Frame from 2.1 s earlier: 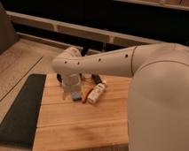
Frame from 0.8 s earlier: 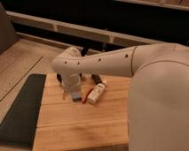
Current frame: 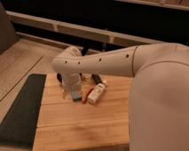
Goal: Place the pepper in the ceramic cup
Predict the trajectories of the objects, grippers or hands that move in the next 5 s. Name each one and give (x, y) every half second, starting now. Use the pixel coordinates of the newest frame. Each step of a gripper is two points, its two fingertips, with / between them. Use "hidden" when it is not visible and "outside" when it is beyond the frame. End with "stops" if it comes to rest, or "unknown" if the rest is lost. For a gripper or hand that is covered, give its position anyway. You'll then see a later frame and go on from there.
robot's right gripper: (66, 98)/(84, 96) (74, 78)/(92, 79) (75, 80)/(92, 82) (80, 94)/(96, 99) (80, 96)/(97, 100) (80, 94)/(97, 97) (80, 94)/(97, 97) (80, 94)/(97, 97) (79, 89)/(95, 92) (82, 88)/(97, 91) (84, 95)/(99, 98)

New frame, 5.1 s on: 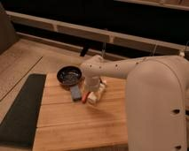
red pepper: (87, 95) (87, 95) (87, 95) (87, 95) (87, 95) (83, 96) (83, 94) (83, 92) stops
robot's right gripper: (84, 95)/(99, 99) (81, 98)/(96, 102) (81, 98)/(96, 102) (79, 99)/(94, 102) (78, 99)/(93, 102) (78, 102)/(92, 105) (80, 100)/(94, 103) (83, 99)/(97, 102) (83, 99)/(97, 101) (81, 98)/(95, 100) (79, 99)/(90, 98)

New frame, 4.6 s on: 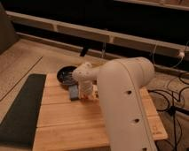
red pepper: (84, 92) (83, 92) (81, 88) (79, 83) (77, 79) (80, 76) (83, 71) (87, 67) hidden hidden hidden
robot's right gripper: (80, 98)/(94, 99) (79, 99)/(89, 98) (85, 97)/(86, 97) (82, 91)/(83, 91) (79, 84)/(80, 84) (81, 84)/(82, 84) (84, 73)/(85, 73) (87, 70)/(88, 70) (87, 70)/(88, 70) (82, 71)/(83, 71) (86, 66)/(87, 66)

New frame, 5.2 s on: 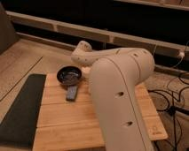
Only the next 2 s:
robot's right gripper: (86, 67)/(87, 67) (87, 69)/(88, 69) (86, 69)/(87, 69) (85, 70)/(86, 70) (85, 70)/(86, 70)

